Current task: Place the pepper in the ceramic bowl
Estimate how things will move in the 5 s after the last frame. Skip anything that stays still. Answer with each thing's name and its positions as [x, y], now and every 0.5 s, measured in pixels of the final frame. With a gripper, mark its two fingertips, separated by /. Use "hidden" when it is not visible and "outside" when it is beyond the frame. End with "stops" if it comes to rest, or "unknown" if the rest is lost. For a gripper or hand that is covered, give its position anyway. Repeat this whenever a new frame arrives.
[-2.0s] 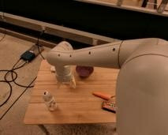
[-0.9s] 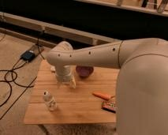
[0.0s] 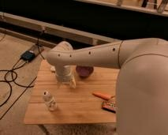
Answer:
robot's right gripper: [59, 89]/[76, 87] [59, 89]/[76, 87] [68, 93]/[83, 87] [79, 93]/[90, 81] [82, 95]/[90, 81] [82, 95]/[90, 81] [82, 95]/[91, 82] [86, 98]/[94, 85] [91, 100]/[98, 86] [97, 101]/[104, 88] [100, 100]/[106, 87]

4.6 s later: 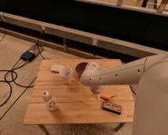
orange pepper: [103, 96] [103, 96] [103, 96] [103, 96] [103, 96] [103, 97] [104, 97] [106, 90] [107, 81] [104, 71] [101, 63]
robot's right gripper: [97, 101]/[104, 88] [100, 100]/[106, 87] [98, 99]/[105, 87] [96, 99]/[103, 88] [96, 101]/[103, 91] [99, 98]/[102, 95] [102, 96]/[103, 95] [104, 89]/[105, 89] [104, 79]/[105, 78] [102, 70]/[102, 69] [97, 62]/[97, 61]

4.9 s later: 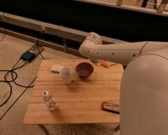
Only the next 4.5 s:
orange pepper: [102, 63] [99, 63] [95, 62] [92, 62] [88, 63] [86, 63] hidden hidden [84, 68] [86, 69]
robot's right gripper: [98, 63]/[98, 62] [94, 60]/[94, 59] [92, 62]/[92, 61] [88, 63]/[89, 62] [86, 64]/[86, 63] [85, 66]/[85, 64] [83, 71]/[85, 62] [81, 74]/[84, 61] [80, 74]/[85, 61] [84, 75]/[90, 62]

